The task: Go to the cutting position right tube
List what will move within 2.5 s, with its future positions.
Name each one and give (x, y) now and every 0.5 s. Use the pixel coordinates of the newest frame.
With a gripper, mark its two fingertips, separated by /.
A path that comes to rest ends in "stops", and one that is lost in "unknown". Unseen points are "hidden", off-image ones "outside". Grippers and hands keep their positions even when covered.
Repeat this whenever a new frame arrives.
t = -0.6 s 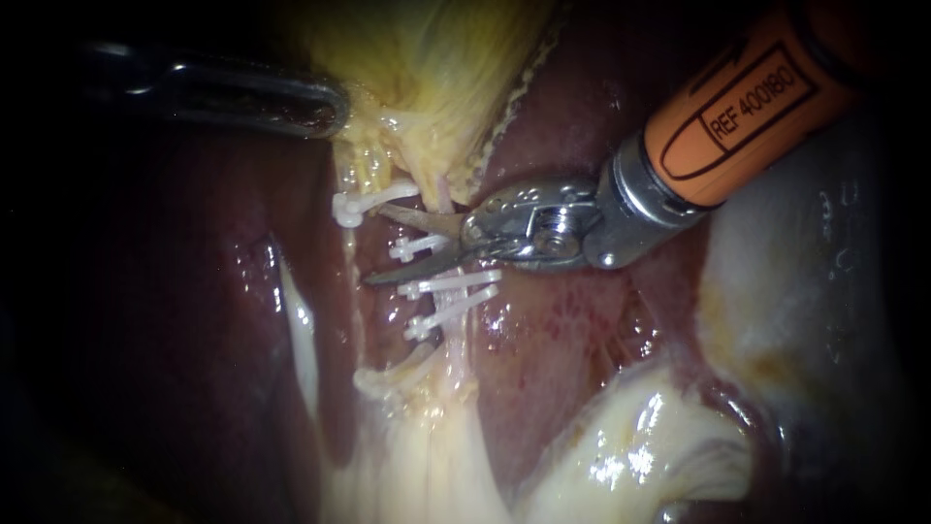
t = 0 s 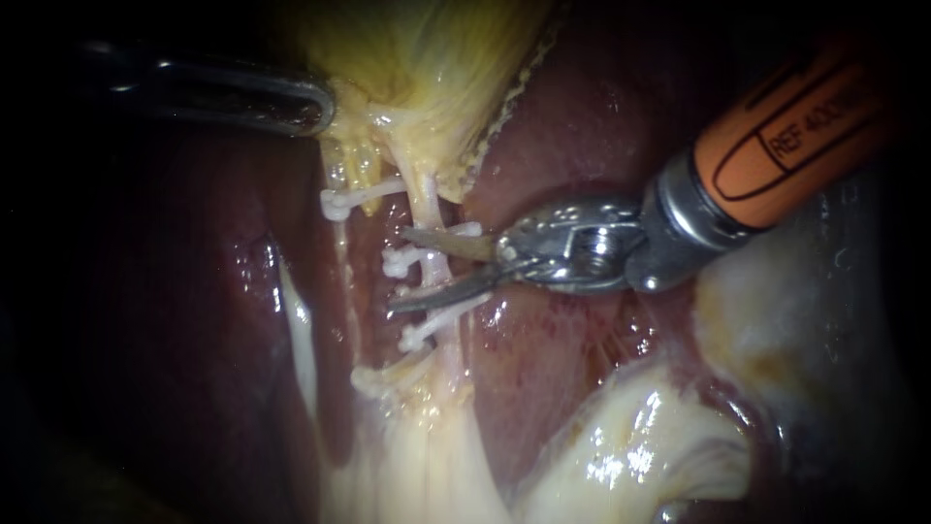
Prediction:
pale tube with three white clips: (436, 281) (435, 280) (433, 280) (430, 279) (420, 285) (412, 290)
right gripper: (402, 233)/(387, 309) (409, 237)/(391, 300) (416, 240)/(394, 292) (405, 249)/(377, 294) (384, 266)/(349, 314) (372, 279)/(333, 330)

